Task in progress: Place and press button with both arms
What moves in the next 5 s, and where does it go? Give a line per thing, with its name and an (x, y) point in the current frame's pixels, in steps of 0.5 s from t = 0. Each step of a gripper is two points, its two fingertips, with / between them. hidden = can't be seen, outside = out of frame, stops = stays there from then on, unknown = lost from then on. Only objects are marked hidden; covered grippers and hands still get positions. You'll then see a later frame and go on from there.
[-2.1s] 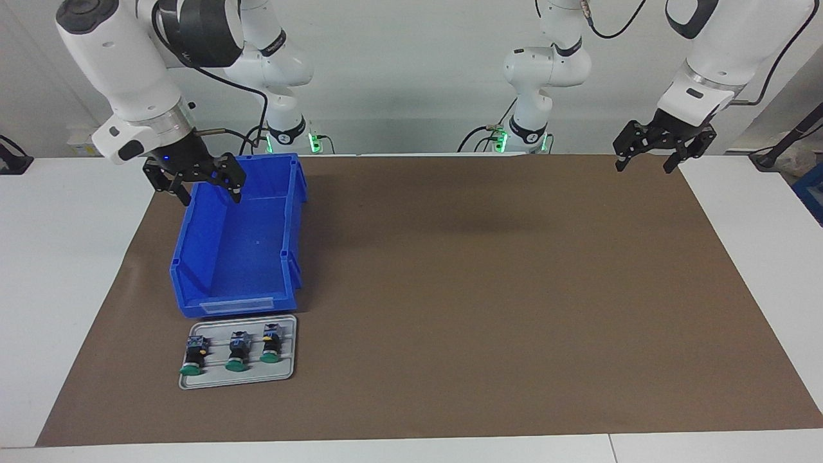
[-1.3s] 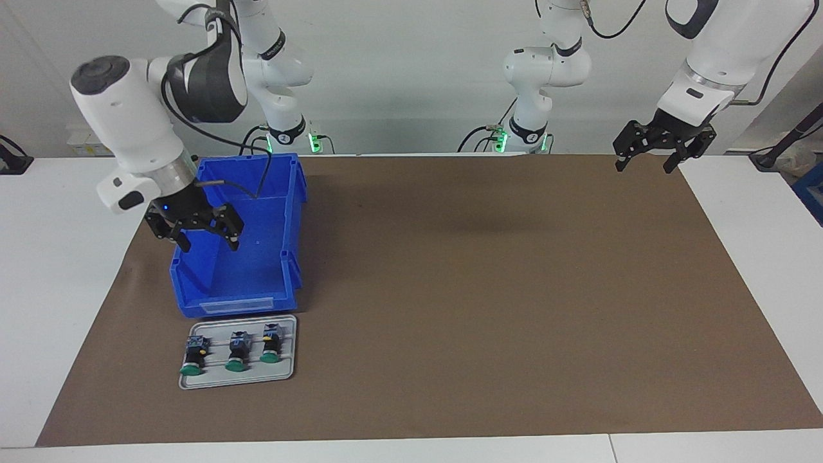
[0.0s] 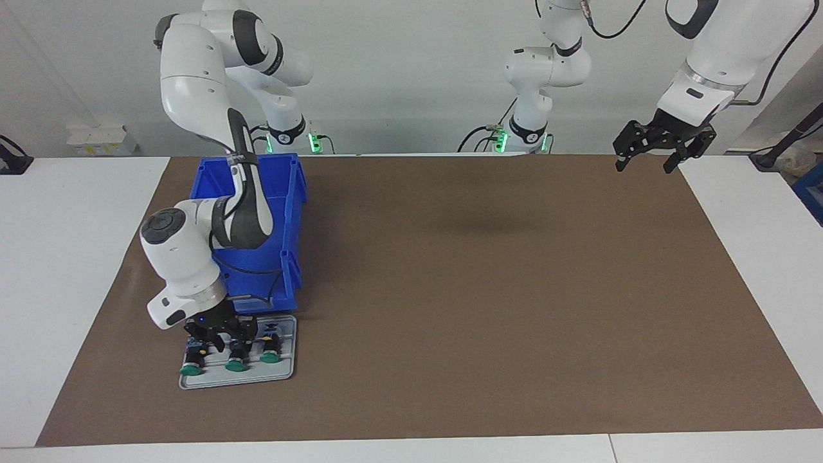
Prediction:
green-capped push button: (238, 351) (238, 351) (235, 344) (284, 316) (364, 291) (405, 289) (434, 290) stops
robot's left gripper: (623, 167)/(667, 168) (623, 167)/(667, 168) (623, 167)/(667, 168) (623, 167)/(667, 168) (623, 167)/(667, 168) (623, 167)/(667, 168) (623, 167)/(667, 168) (623, 167)/(667, 168) (623, 167)/(667, 168) (619, 168)/(664, 170) (581, 173)/(623, 191)
robot's right gripper: (223, 350)/(248, 349) (231, 352)/(244, 352) (222, 342)/(236, 341) (305, 304)/(318, 306) (374, 281)/(386, 288) (425, 283)/(432, 292) (435, 285)/(438, 297) (429, 277)/(434, 302) (349, 282)/(358, 309) (266, 256)/(290, 276) (214, 209)/(247, 217)

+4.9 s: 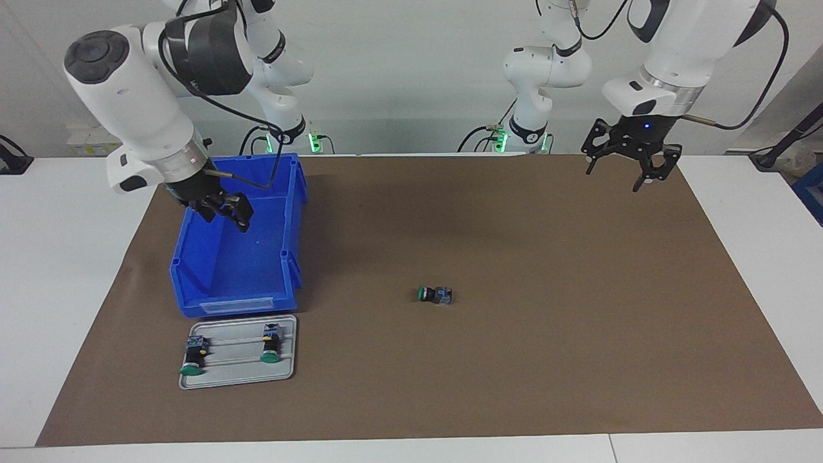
green-capped push button: (435, 296) (435, 296) (435, 296) (435, 296) (435, 296) (435, 296) (435, 296) (435, 296) (436, 296) (473, 289) (517, 279)
robot's left gripper: (591, 172)/(635, 187) (523, 188)/(549, 216) (470, 238)/(486, 269) (438, 254)/(447, 285) (428, 271)/(437, 301) (421, 277)/(430, 305) (420, 282)/(429, 306) (423, 289)/(429, 305) (427, 295)/(433, 305) (465, 287)/(473, 298) (503, 273)/(512, 285)
robot's right gripper: (213, 217)/(245, 226) (222, 193)/(257, 197) (202, 205)/(246, 205) (198, 206)/(242, 207) (205, 206)/(250, 206) stops

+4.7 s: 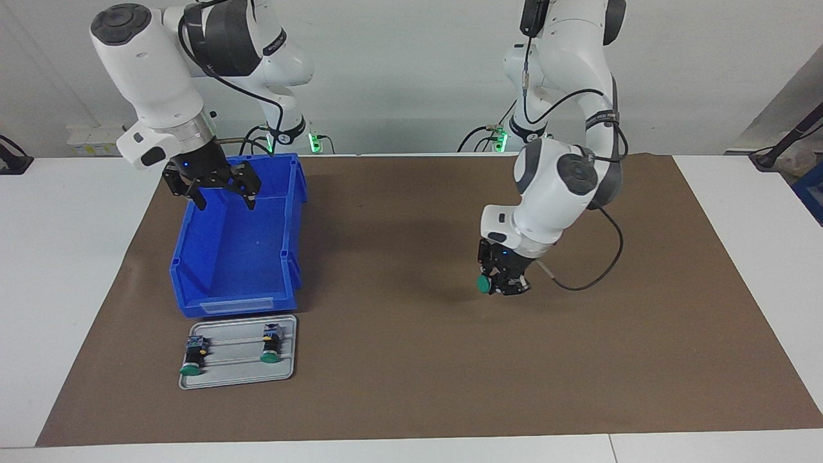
green-capped push button: (499, 284) (529, 276) (526, 272) (513, 268) (503, 261) stops
robot's left gripper: (482, 281)/(491, 292) (515, 269)/(523, 281) (518, 269)/(526, 281) (501, 264)/(509, 275) (493, 256)/(500, 267) (487, 246)/(493, 256) (493, 247)/(502, 261) (509, 245)/(518, 260) (536, 247)/(544, 261) (556, 246)/(559, 253) (560, 236)/(560, 236)

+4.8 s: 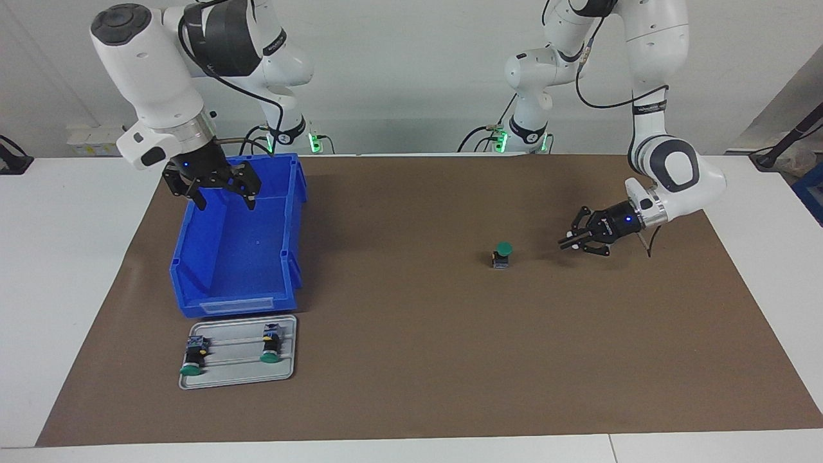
robot's left gripper: (561, 242)/(563, 246) (557, 235)/(557, 235) (532, 242)/(532, 242) (516, 249)/(517, 249) (506, 255)/(506, 255) (506, 255)/(506, 255) (523, 242)/(531, 246) (570, 218)/(610, 231) (632, 180)/(677, 188) (637, 166)/(684, 173) (637, 163)/(683, 169)

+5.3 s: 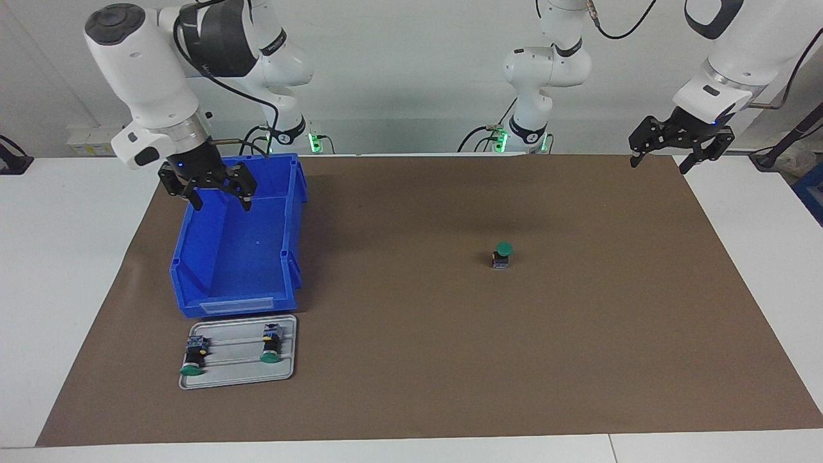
green-capped push button: (502, 255) (502, 255) (502, 255) (502, 255) (502, 255) (502, 255) (502, 255) (502, 255) (505, 256) (505, 258) (486, 271)
robot's right gripper: (240, 206)/(285, 206) (349, 223)/(392, 221) (436, 232)/(476, 233) (481, 248)/(515, 251) (494, 249)/(528, 247) (485, 256)/(516, 254) (486, 262)/(515, 260) (488, 261)/(515, 261) (495, 259)/(514, 259) (499, 259)/(514, 259) (474, 276)/(491, 276)

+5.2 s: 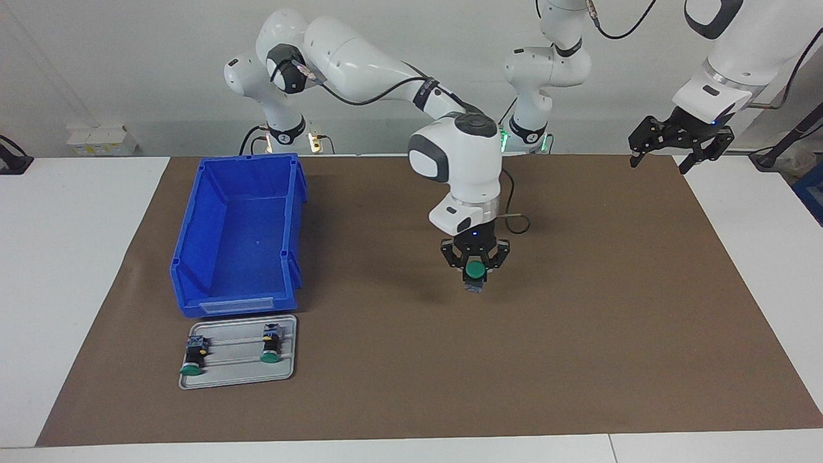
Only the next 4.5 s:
green-capped push button: (475, 277) (293, 284) (226, 254) (239, 254) (251, 268) (257, 269) (266, 261) stops
robot's right gripper: (439, 285)/(457, 285) (284, 285)/(304, 286) (222, 255)/(241, 256) (238, 255)/(254, 255) (248, 271)/(264, 270) (242, 270)/(270, 269) (234, 267)/(269, 265) (201, 232)/(243, 231) (181, 187)/(226, 186) (168, 180)/(216, 178)

